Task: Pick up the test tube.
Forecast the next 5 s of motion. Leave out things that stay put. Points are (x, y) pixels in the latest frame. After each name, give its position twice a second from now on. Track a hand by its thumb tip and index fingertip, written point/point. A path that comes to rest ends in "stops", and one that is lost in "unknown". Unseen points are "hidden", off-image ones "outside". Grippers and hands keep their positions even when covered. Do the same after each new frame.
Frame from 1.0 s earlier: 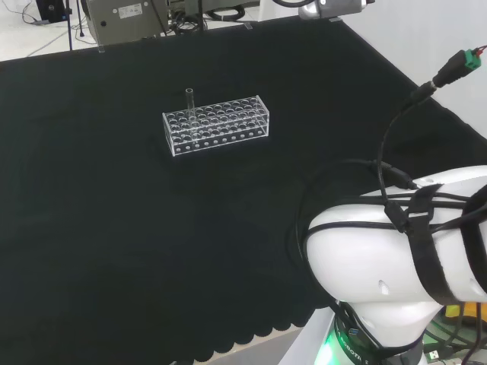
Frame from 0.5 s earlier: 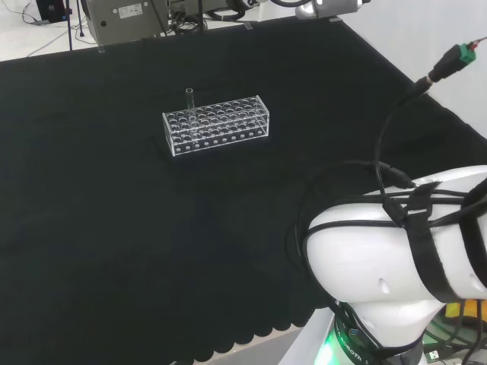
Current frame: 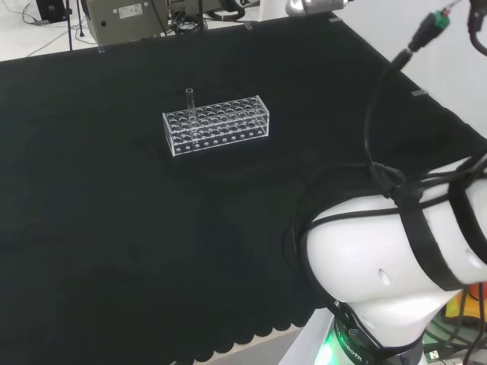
robot hand: outside outside (203, 21)/(202, 11) (200, 36)/(199, 24) (196, 56)/(195, 41) (191, 76)/(192, 60) (187, 93)/(188, 75) (185, 103)/(186, 85) (186, 108)/(186, 90) (185, 108)/(186, 93) (181, 101)/(187, 93)

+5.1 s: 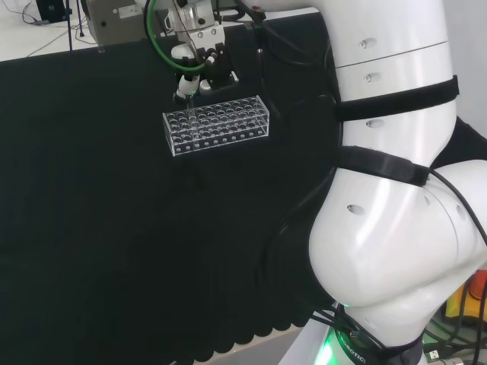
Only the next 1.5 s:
clear glass test tube: (193, 116) (192, 109) (191, 102) (191, 97)
robot hand: (180, 100)/(187, 93) (181, 94)/(187, 87) (181, 89)/(188, 80) (182, 84)/(188, 75)

